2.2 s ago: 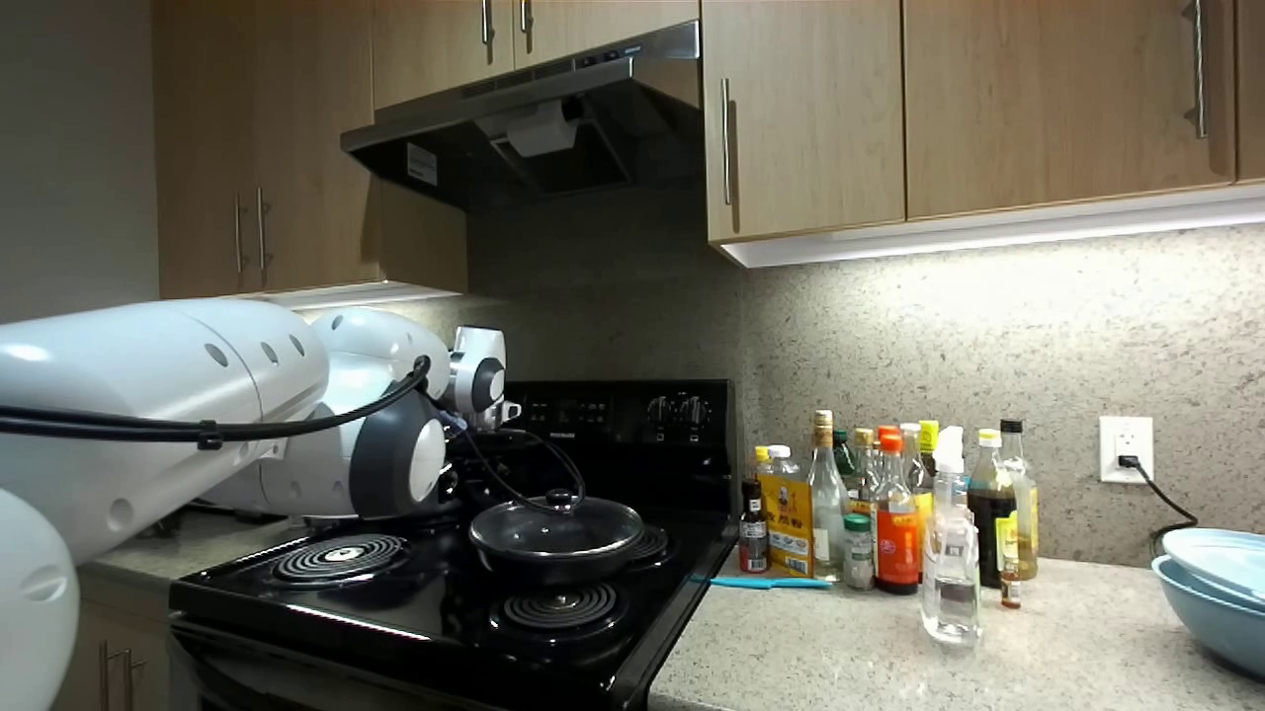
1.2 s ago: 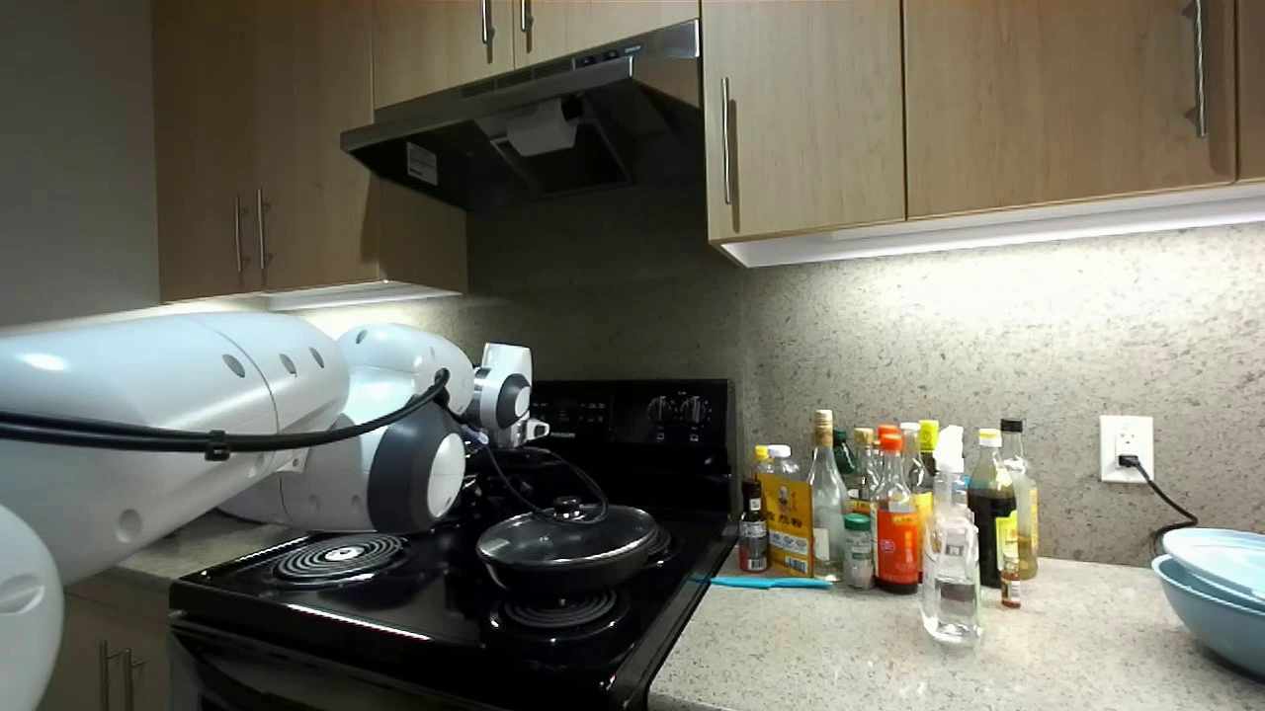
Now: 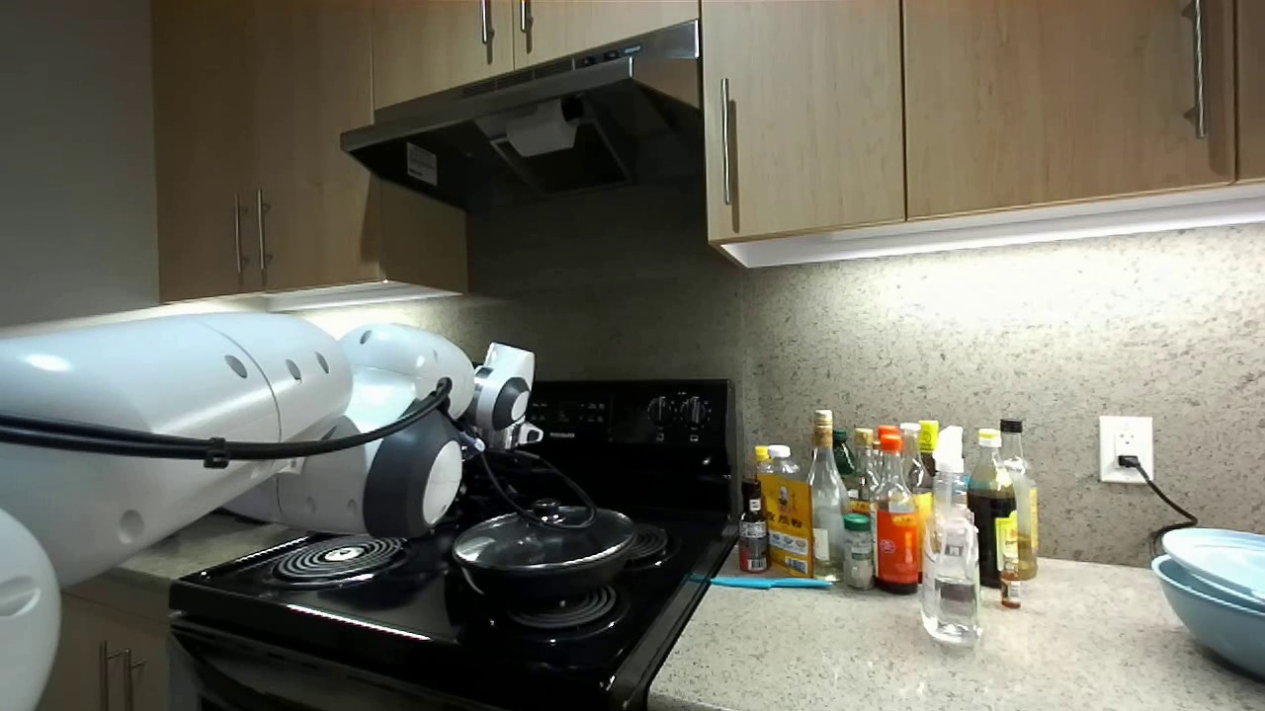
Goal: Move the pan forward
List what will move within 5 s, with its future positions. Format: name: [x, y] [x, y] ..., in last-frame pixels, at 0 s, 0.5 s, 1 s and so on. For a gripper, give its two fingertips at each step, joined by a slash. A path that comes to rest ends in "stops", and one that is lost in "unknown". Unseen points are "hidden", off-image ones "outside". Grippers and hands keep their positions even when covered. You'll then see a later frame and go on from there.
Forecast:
gripper: [478, 531]/[478, 531] [478, 534]/[478, 534] [487, 545]/[487, 545] [493, 543]/[493, 543] [498, 540]/[498, 540] [520, 534]/[520, 534] [522, 534]/[522, 534] [537, 524]/[537, 524] [545, 515]/[545, 515] [555, 529]/[555, 529] [572, 531]/[572, 531]

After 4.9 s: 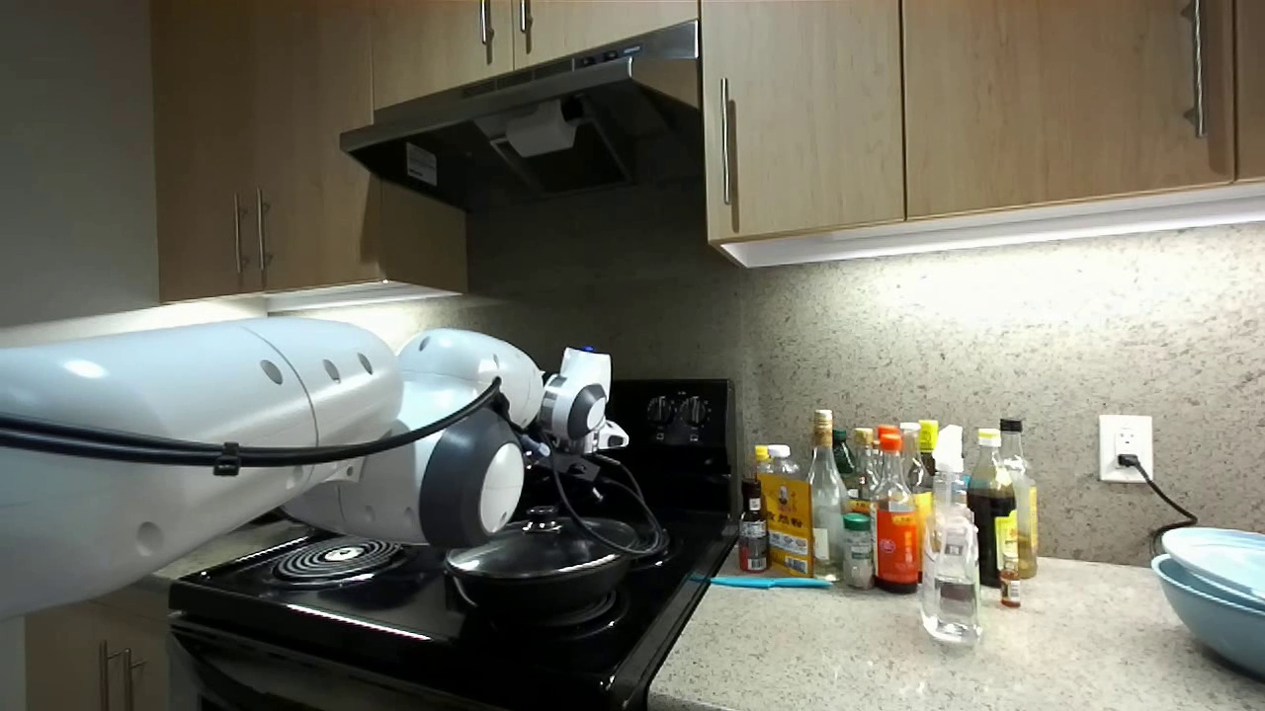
gripper: [569, 531]/[569, 531] [575, 532]/[575, 532] [617, 541]/[617, 541] [630, 542]/[630, 542] [632, 538]/[632, 538] [622, 532]/[619, 530] [627, 535]/[610, 525] [620, 539]/[586, 523] [616, 546]/[584, 531] [612, 544]/[596, 537] [608, 544]/[595, 539]

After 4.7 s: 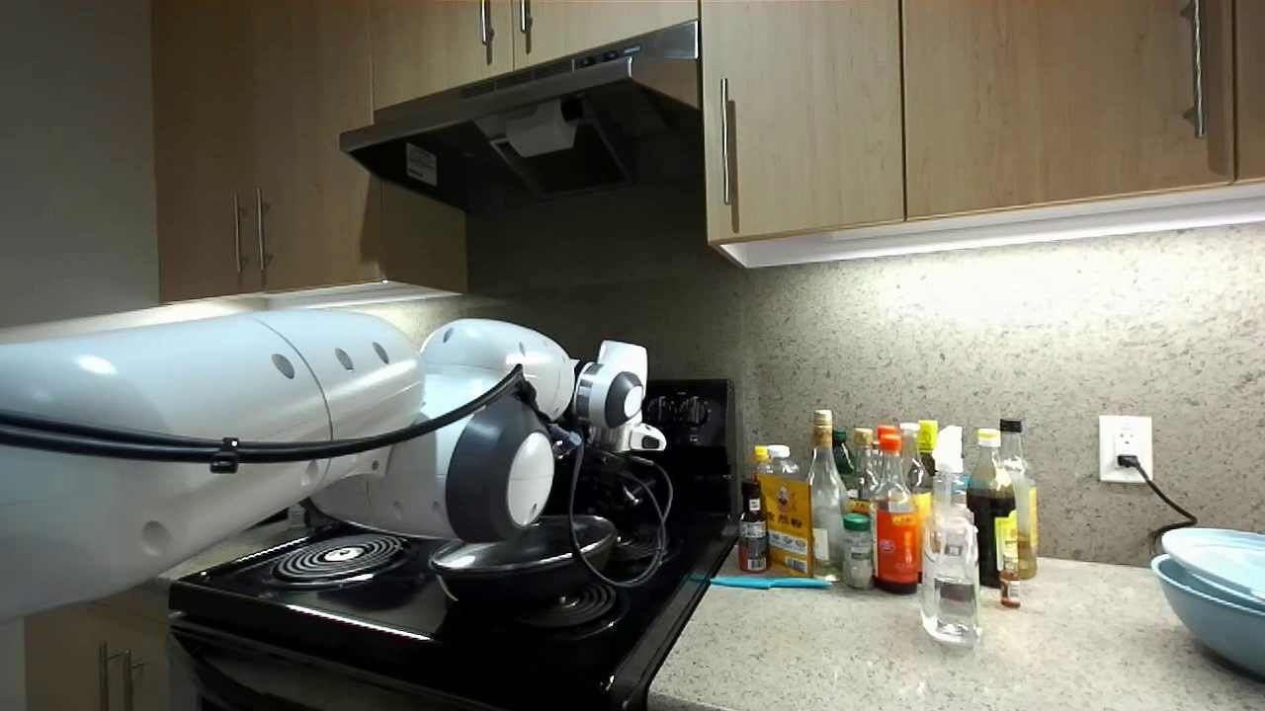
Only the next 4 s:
black pan with glass lid: [526, 555] [542, 556] [558, 558] [574, 563] [565, 566] stops
gripper: [610, 545]/[597, 538] [610, 546]/[604, 543] [655, 554]/[654, 554] [666, 556]/[666, 556] [628, 553]/[628, 553] [640, 545]/[621, 542] [656, 496]/[618, 491] [655, 477]/[614, 472] [655, 477]/[614, 472]

